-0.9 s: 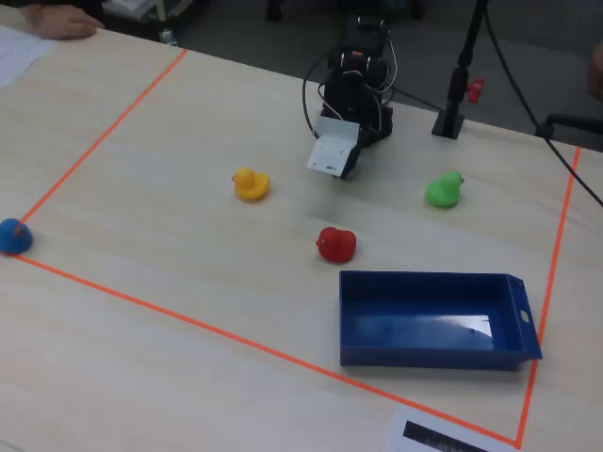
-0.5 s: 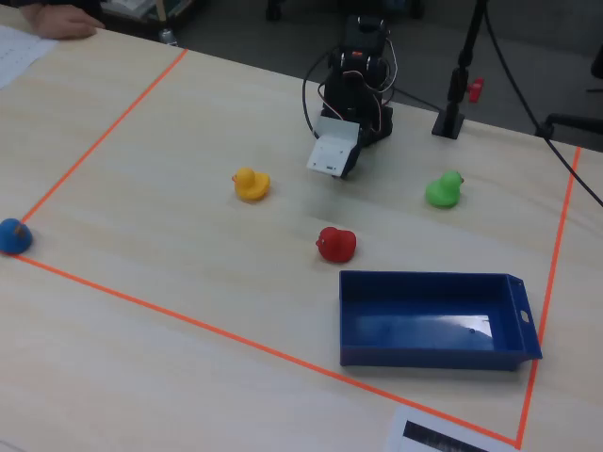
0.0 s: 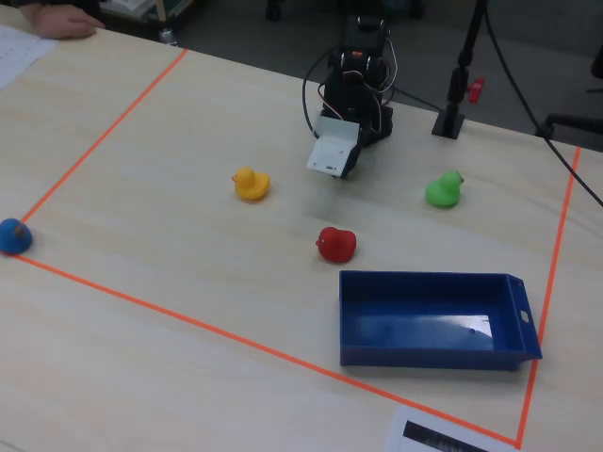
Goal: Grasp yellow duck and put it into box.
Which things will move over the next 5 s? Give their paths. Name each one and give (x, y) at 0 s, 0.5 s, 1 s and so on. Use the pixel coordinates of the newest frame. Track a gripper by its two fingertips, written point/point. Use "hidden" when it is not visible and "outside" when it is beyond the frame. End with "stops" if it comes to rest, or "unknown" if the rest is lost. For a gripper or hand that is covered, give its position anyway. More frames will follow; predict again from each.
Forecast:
yellow rubber duck: (252, 185) (252, 185) (252, 185) (252, 185) (252, 185) (252, 185) (252, 185) (244, 181) (241, 173) (301, 178) (386, 207)
gripper: (337, 179)/(337, 179) (337, 179)/(337, 179) (337, 179)/(337, 179) (337, 179)/(337, 179) (314, 186)/(314, 186) (226, 142)/(227, 143) (224, 165)/(235, 178) (228, 174)/(239, 185) (207, 163)/(210, 166) (286, 180)/(292, 181) (377, 218)/(384, 218)

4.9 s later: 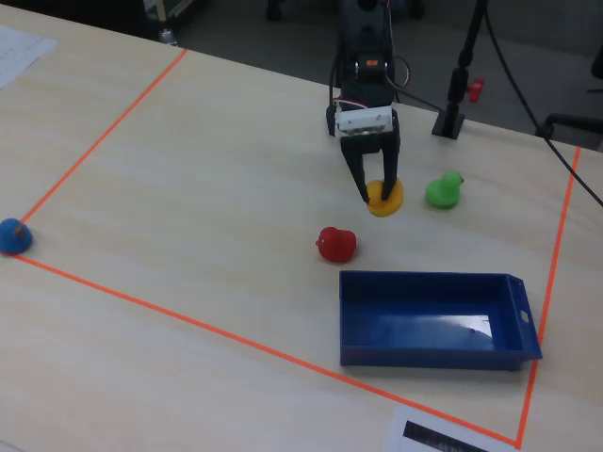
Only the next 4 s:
yellow rubber duck: (384, 197) (392, 246) (400, 296) (403, 315) stops
gripper: (369, 206)/(376, 206) (391, 288)/(398, 288) (381, 305)/(410, 305) (276, 221)/(277, 221) (304, 185)/(304, 185) (326, 180)/(326, 180) (329, 174)/(329, 174) stops

